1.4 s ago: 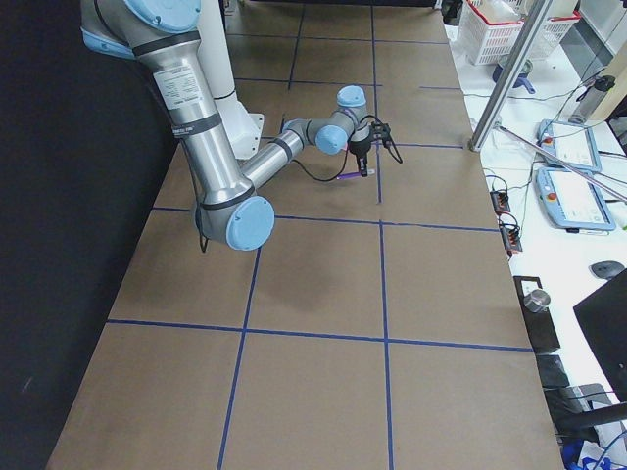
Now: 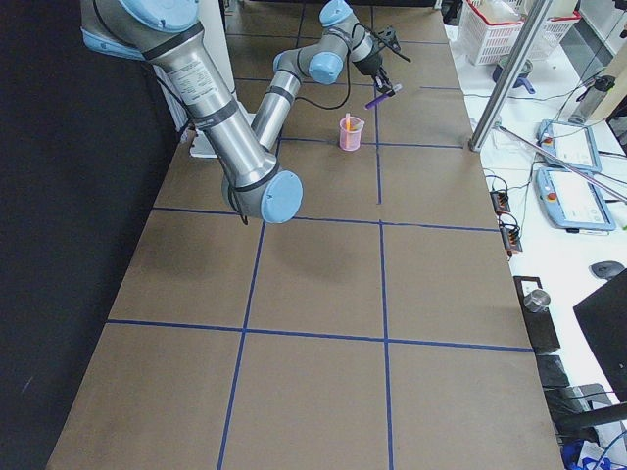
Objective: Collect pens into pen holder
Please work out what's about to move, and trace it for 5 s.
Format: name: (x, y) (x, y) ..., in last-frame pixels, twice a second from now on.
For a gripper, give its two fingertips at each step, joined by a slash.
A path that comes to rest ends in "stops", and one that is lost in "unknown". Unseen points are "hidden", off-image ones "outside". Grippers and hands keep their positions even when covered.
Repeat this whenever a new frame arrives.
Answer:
purple pen: (383, 96) (377, 102) (372, 107) (366, 114) (359, 121) (355, 125) stops
robot's right gripper: (392, 91)/(393, 95) (387, 87)/(388, 90) (381, 98)/(382, 100) (371, 109)/(372, 111) (364, 114)/(365, 117) (361, 106)/(363, 116) (363, 99)/(366, 115) (377, 128)/(382, 146) (378, 183)/(386, 205) (389, 253)/(402, 281) (368, 327)/(382, 361)

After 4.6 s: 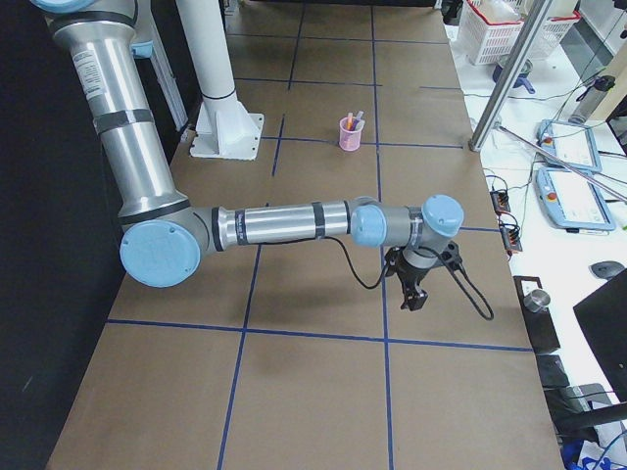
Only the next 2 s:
robot's right gripper: (388, 274)/(403, 303) (356, 337)/(370, 372) (328, 330)/(336, 366) (331, 311)/(335, 346) (333, 303)/(334, 338)

